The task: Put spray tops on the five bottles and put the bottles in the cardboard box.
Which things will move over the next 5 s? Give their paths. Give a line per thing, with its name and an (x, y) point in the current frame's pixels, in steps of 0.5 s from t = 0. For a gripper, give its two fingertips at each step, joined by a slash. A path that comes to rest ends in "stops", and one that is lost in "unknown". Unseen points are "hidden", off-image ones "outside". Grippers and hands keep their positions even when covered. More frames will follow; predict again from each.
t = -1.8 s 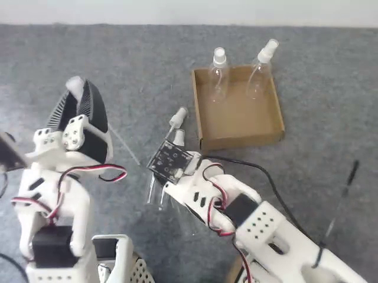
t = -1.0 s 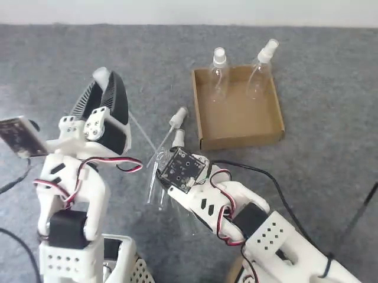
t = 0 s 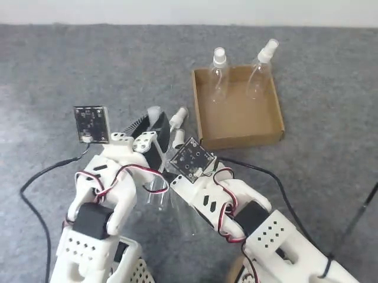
white spray top with tube: (162, 139) (168, 140) (173, 140) (178, 141) (181, 141) (182, 141) (186, 133) (191, 131) (191, 121) (190, 112) (190, 102)
clear plastic bottle: (184, 165) (187, 163) (191, 161) (193, 158) (194, 156) (194, 156) (191, 150) (196, 147) (195, 138) (194, 129) (193, 119)
left gripper: (149, 114)/(164, 111) (155, 116)/(170, 115) (161, 119)/(176, 119) (166, 121)/(182, 121) (169, 121)/(186, 123) (170, 121)/(187, 123) (172, 126)/(198, 135) (142, 113)/(180, 119) (148, 117)/(185, 131) (154, 121)/(190, 143) (159, 124)/(196, 155)
right gripper: (162, 170)/(182, 149) (167, 167)/(184, 145) (170, 164)/(185, 141) (174, 160)/(189, 139) (177, 156)/(190, 136) (177, 156)/(191, 134) (175, 149)/(194, 128) (177, 145)/(199, 125) (173, 133)/(198, 116) (170, 122)/(196, 108) (167, 110)/(195, 99)

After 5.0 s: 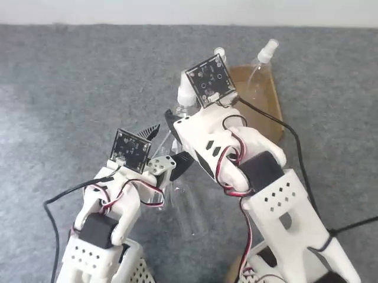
white spray top with tube: (190, 102) (213, 84) (226, 78) (225, 85) (223, 92) (223, 95) (223, 96) stops
clear plastic bottle: (193, 119) (216, 98) (228, 90) (225, 97) (222, 103) (221, 105) stops
left gripper: (159, 124)/(196, 155) (145, 121)/(160, 132) (136, 117)/(141, 119) stops
right gripper: (167, 110)/(195, 99) (194, 83)/(223, 78) (209, 70)/(239, 68) (208, 77)/(238, 75) (206, 85)/(236, 82) (206, 88)/(236, 85) (206, 88)/(236, 85) (206, 88)/(236, 85) (207, 88)/(237, 85) (207, 89)/(239, 86) (207, 90)/(241, 87)

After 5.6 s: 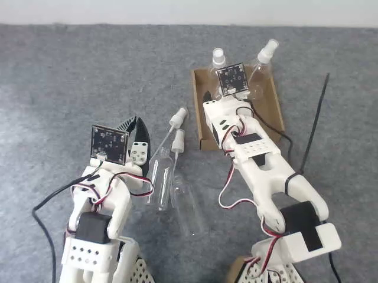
clear plastic bottle: (188, 206) (188, 206) (188, 206) (188, 206) (188, 206) (188, 206) (188, 206) hidden hidden hidden (352, 198)
clear plastic bottle: (160, 179) (160, 179) (160, 179) (160, 179) (160, 179) (158, 179) (157, 179) (165, 180) (177, 182) stops
white spray top with tube: (176, 165) (176, 165) (176, 165) (176, 165) (176, 165) (176, 165) (176, 165) (183, 166) (191, 166) stops
left gripper: (136, 116)/(140, 117) (136, 116)/(140, 117) (136, 116)/(140, 117) (136, 116)/(140, 117) (130, 118)/(134, 119) (98, 126)/(103, 126) (67, 134)/(72, 134) (69, 135)/(75, 135) (79, 135)/(85, 134) (124, 124)/(131, 125) (149, 108)/(161, 112)
right gripper: (207, 91)/(243, 88) (206, 91)/(243, 89) (205, 88)/(245, 86) (205, 73)/(248, 71) (208, 63)/(250, 59) (188, 125)/(224, 117) (169, 187)/(198, 176) (195, 190)/(219, 179) (231, 179)/(253, 169) (309, 173)/(332, 171) (335, 182)/(361, 177)

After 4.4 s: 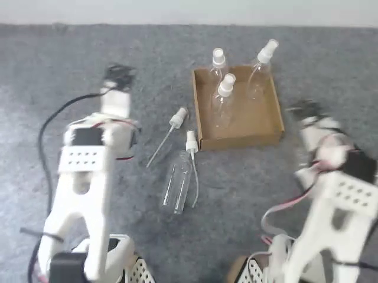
white spray top with tube: (168, 136) (168, 136) (168, 136) (164, 131) (159, 126) hidden hidden hidden (153, 128) (146, 133) (137, 135)
left gripper: (118, 127)/(125, 129) (148, 108)/(158, 111) (157, 107)/(172, 114) (162, 111)/(178, 118) (163, 111)/(177, 118) (164, 111)/(177, 117) (165, 110)/(176, 115) (158, 105)/(171, 108) (154, 105)/(166, 108) (147, 114)/(157, 116) (138, 118)/(149, 120)
right gripper: (302, 171)/(325, 169) (336, 183)/(362, 178) (333, 178)/(358, 175) stops

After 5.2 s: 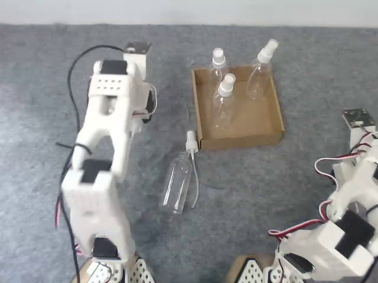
white spray top with tube: (133, 134) (128, 170) (128, 171) (128, 170) (120, 159) (112, 149) (100, 149) (101, 135) (120, 133) (137, 134) (143, 133)
clear plastic bottle: (350, 198) (350, 193) (348, 187) (350, 178) hidden hidden (195, 179) (190, 177) hidden hidden (184, 184)
left gripper: (133, 118)/(145, 120) (125, 137)/(136, 139) (125, 138)/(136, 140) (125, 137)/(136, 139) (116, 124)/(130, 124) (102, 109)/(118, 107) (82, 110)/(100, 107) (74, 101)/(92, 94) (93, 98)/(111, 91) (111, 99)/(128, 93) (116, 98)/(132, 92)
right gripper: (333, 178)/(359, 175) (330, 176)/(356, 173) (325, 176)/(351, 170) (326, 166)/(352, 161) (285, 139)/(309, 134) (200, 167)/(218, 150) (180, 185)/(194, 165) (175, 183)/(191, 162) (174, 181)/(192, 158) (171, 185)/(191, 160) (167, 190)/(188, 162)

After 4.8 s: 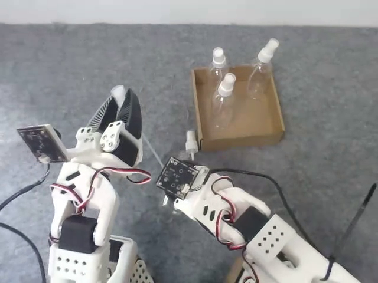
white spray top with tube: (142, 130) (146, 138) (160, 142) (174, 147) (183, 147) (187, 141) (191, 136) (208, 128) (198, 93) (196, 97) (199, 112)
clear plastic bottle: (184, 185) (185, 183) (190, 179) (195, 175) (199, 169) (200, 162) (202, 154) (217, 145) (206, 110) (203, 113) (204, 126)
left gripper: (113, 95)/(129, 88) (120, 104)/(136, 98) (138, 110)/(154, 107) (155, 116)/(171, 116) (163, 121)/(181, 122) (157, 122)/(180, 125) (151, 123)/(178, 128) (148, 126)/(176, 131) (168, 134)/(194, 143) (175, 134)/(200, 149) (177, 130)/(202, 153)
right gripper: (167, 190)/(188, 163) (167, 189)/(188, 162) (169, 183)/(188, 155) (171, 176)/(188, 149) (174, 168)/(191, 143) (178, 159)/(198, 137) (183, 150)/(205, 131) (194, 135)/(218, 118) (183, 102)/(211, 89) (180, 103)/(208, 91) (180, 113)/(208, 101)

